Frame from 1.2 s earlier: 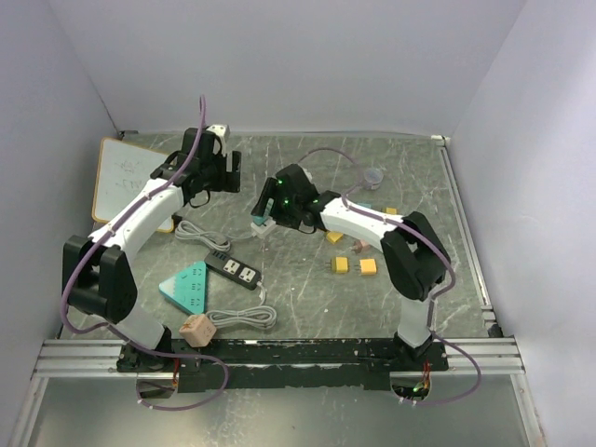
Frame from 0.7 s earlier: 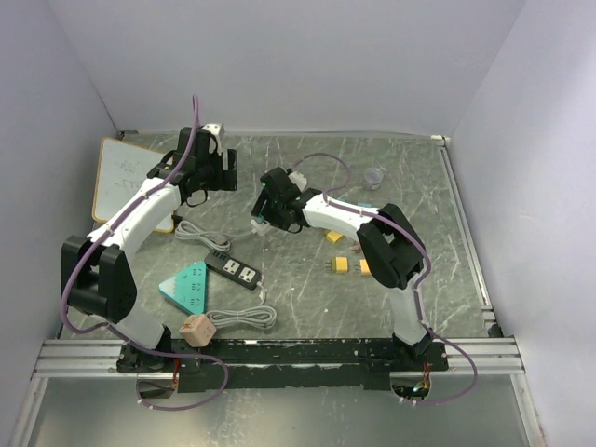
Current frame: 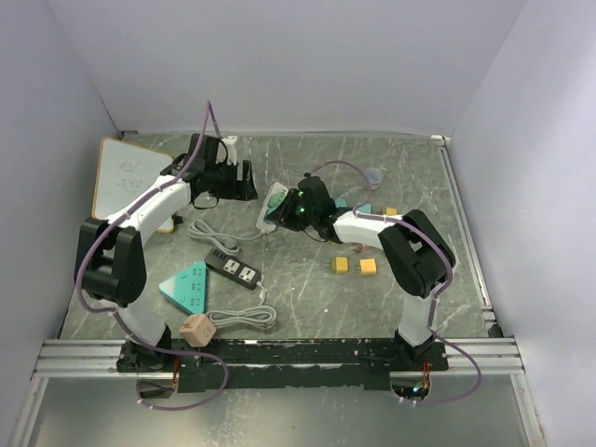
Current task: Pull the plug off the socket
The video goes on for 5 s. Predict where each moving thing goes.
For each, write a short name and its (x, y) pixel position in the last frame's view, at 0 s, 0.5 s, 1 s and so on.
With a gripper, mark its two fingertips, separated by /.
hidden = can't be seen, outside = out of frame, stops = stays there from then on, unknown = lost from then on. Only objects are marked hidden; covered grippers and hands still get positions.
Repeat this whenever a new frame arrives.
teal plug: (272, 216) (273, 219) (273, 220) (281, 222) (316, 224) (366, 233) (390, 254) (388, 268) stops
robot's left gripper: (235, 194)/(257, 196) (251, 199)/(271, 194) (263, 200)/(273, 196) stops
robot's right gripper: (270, 219)/(276, 222) (271, 225)/(276, 227) (270, 226)/(275, 228) (276, 224)/(281, 227) (304, 226)/(309, 228) (373, 244)/(378, 249) (387, 255)/(392, 261) (382, 264)/(394, 281) (382, 234)/(398, 251) (302, 218)/(320, 225) (274, 199)/(287, 208)

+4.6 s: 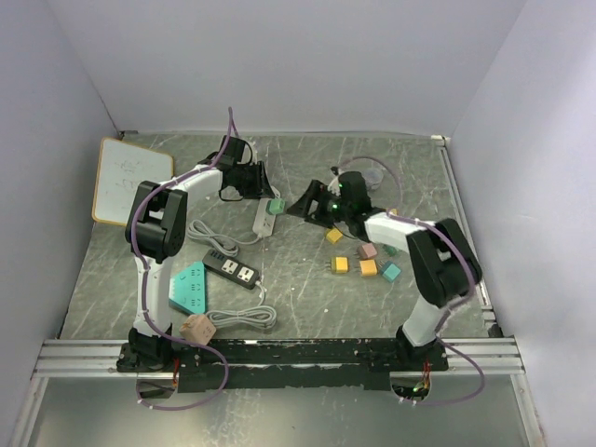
green plug: (277, 206) (276, 206) (276, 206) (286, 204) (302, 206) (334, 233) (332, 268) (338, 289) (342, 293) stops
robot's left gripper: (266, 198)/(274, 197) (267, 198)/(274, 197) (266, 198)/(274, 197) (266, 199)/(273, 197) (265, 198)/(273, 196) (251, 198)/(270, 193) (244, 181)/(263, 178) (248, 174)/(267, 173) (248, 174)/(268, 175) (241, 152)/(264, 163) (159, 149)/(194, 173)
robot's right gripper: (288, 211)/(304, 219) (275, 204)/(286, 212) (275, 206)/(278, 209) (284, 199)/(287, 203) (299, 207)/(303, 209) (341, 235)/(347, 237) (326, 273)/(332, 274) (332, 290)/(340, 292) (335, 269)/(362, 277) (359, 212)/(395, 216) (390, 189)/(432, 190)

